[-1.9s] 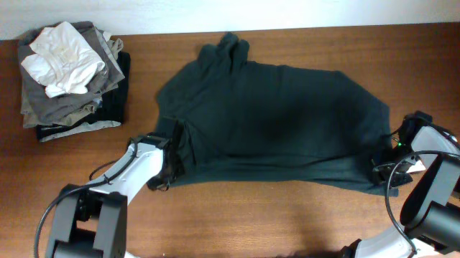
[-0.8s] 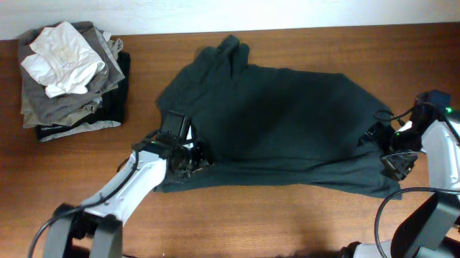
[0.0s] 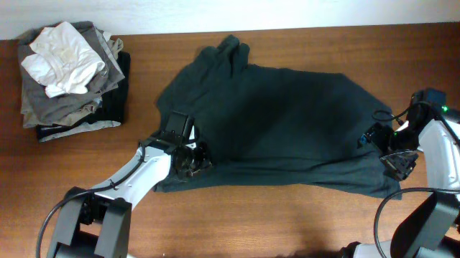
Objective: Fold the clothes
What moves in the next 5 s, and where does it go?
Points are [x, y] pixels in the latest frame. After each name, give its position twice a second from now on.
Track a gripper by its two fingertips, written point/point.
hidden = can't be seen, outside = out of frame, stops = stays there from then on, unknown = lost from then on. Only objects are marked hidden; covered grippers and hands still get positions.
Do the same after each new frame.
dark green T-shirt: [272, 125] [272, 125] [272, 124] [272, 123] [271, 123] [267, 127] [266, 134] [264, 140] stops
robot's left gripper: [205, 167]/[215, 163] [216, 141]/[216, 141] [202, 114]/[221, 107] [200, 152]/[209, 148] [187, 164]/[187, 164] [172, 168]/[172, 168] [167, 190]/[167, 190] [150, 154]/[177, 140] [187, 38]/[220, 44] [201, 36]/[233, 49] [222, 26]/[254, 44]
robot's right gripper: [359, 147]/[384, 171] [360, 147]/[384, 171] [360, 147]/[384, 172] [362, 163]/[373, 174] [356, 177]/[361, 181] [357, 184]/[357, 184] [372, 203]/[372, 203] [399, 170]/[403, 176] [337, 102]/[367, 120] [330, 100]/[361, 116] [328, 103]/[358, 118]

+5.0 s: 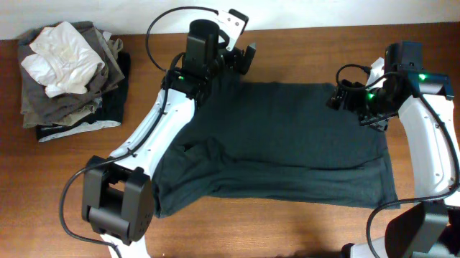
robot's left gripper: [222, 26]/[254, 44] [245, 32]/[277, 52] [245, 30]/[277, 49] [232, 44]/[256, 55] [230, 64]/[250, 72] [231, 74]/[249, 80] [240, 75]/[240, 75] stops
robot's right gripper: [328, 103]/[358, 118] [328, 103]/[358, 118] [328, 103]/[358, 118] [328, 99]/[358, 114] [329, 99]/[360, 115] [330, 104]/[360, 119] [338, 99]/[369, 112] [341, 88]/[374, 97] [343, 87]/[375, 90] [357, 95]/[383, 102] [351, 98]/[364, 101]

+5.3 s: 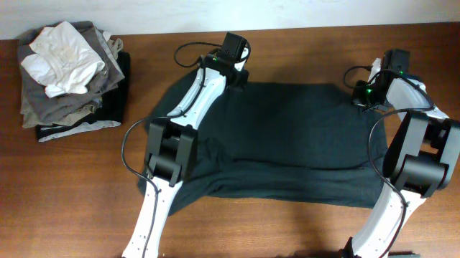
dark green T-shirt: [264, 140] [264, 140] [264, 140] [264, 140] [264, 140] [264, 144] [264, 150] [264, 153] [264, 158] [261, 167] [258, 171]
robot's left gripper: [236, 79]/[236, 79] [220, 69]/[222, 70] [233, 67]/[251, 73] [237, 71]/[244, 73] [236, 66]/[236, 66] [216, 69]/[216, 69] [196, 94]/[196, 94] [205, 97]/[205, 97] [192, 114]/[192, 114] [185, 136]/[185, 136] [178, 149]/[179, 150]
robot's right gripper: [359, 101]/[359, 101] [361, 101]/[361, 101] [361, 101]/[361, 101] [361, 102]/[361, 102] [361, 102]/[361, 102] [370, 98]/[370, 98] [367, 119]/[367, 119] [386, 129]/[386, 129] [382, 135]/[382, 135] [377, 146]/[377, 146] [370, 168]/[370, 168]

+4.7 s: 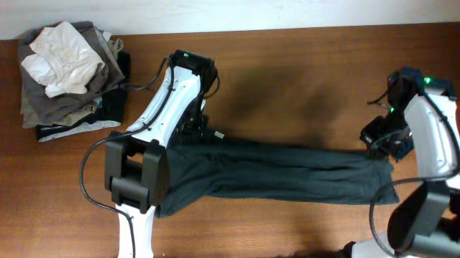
dark green T-shirt: [260, 171] [257, 171] [257, 171] [257, 171] [257, 171] [257, 171] [257, 171] [256, 171] [255, 171] [251, 171] [247, 168]
robot's left gripper: [183, 143]/[183, 143] [161, 156]/[185, 162] [189, 132]/[213, 138] [194, 138]/[213, 145] [197, 149]/[210, 155] [185, 158]/[185, 158] [159, 164]/[160, 165] [155, 148]/[158, 149] [189, 159]/[189, 159] [165, 169]/[165, 169] [163, 168]/[165, 168]
robot's right gripper: [375, 156]/[375, 156] [357, 159]/[378, 177] [343, 150]/[371, 173] [342, 150]/[371, 172] [342, 150]/[371, 172] [342, 149]/[371, 171] [342, 148]/[371, 170] [336, 148]/[365, 168] [320, 148]/[346, 161] [322, 162]/[339, 170] [329, 171]/[331, 173]

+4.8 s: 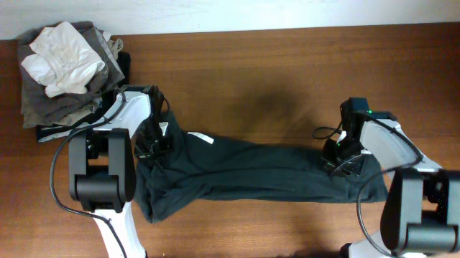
dark green T-shirt: [248, 171] [246, 163] [241, 152] [240, 153] [240, 153] [240, 153] [238, 153] [235, 153] [245, 152] [241, 152] [237, 153]
robot's left gripper: [165, 169]/[165, 169] [165, 163]/[165, 163] [155, 148]/[155, 147] [127, 124]/[142, 119] [111, 127]/[141, 116] stops
robot's right gripper: [325, 170]/[331, 173] [332, 164]/[332, 164] [361, 147]/[361, 147] [382, 126]/[384, 128] [395, 141]/[417, 169] [367, 148]/[388, 168] [353, 151]/[369, 169] [348, 165]/[349, 165] [378, 151]/[378, 151] [333, 149]/[333, 149] [298, 150]/[321, 150]

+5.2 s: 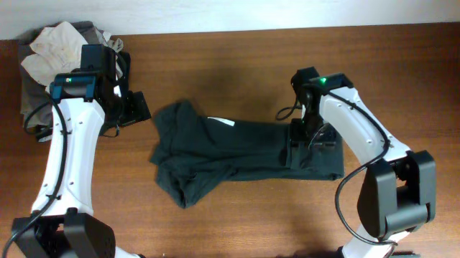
dark green T-shirt: [237, 153] [237, 153] [237, 153] [237, 153] [237, 153] [245, 153] [253, 152] [244, 152] [239, 153] stops
robot's right gripper: [297, 148]/[318, 149] [310, 160]/[310, 160] [306, 152]/[317, 154] [336, 139]/[364, 151] [322, 155]/[338, 163] [333, 162]/[334, 162] [353, 151]/[353, 151] [309, 148]/[309, 148] [285, 158]/[291, 157] [264, 157]/[282, 155] [283, 133]/[283, 133]

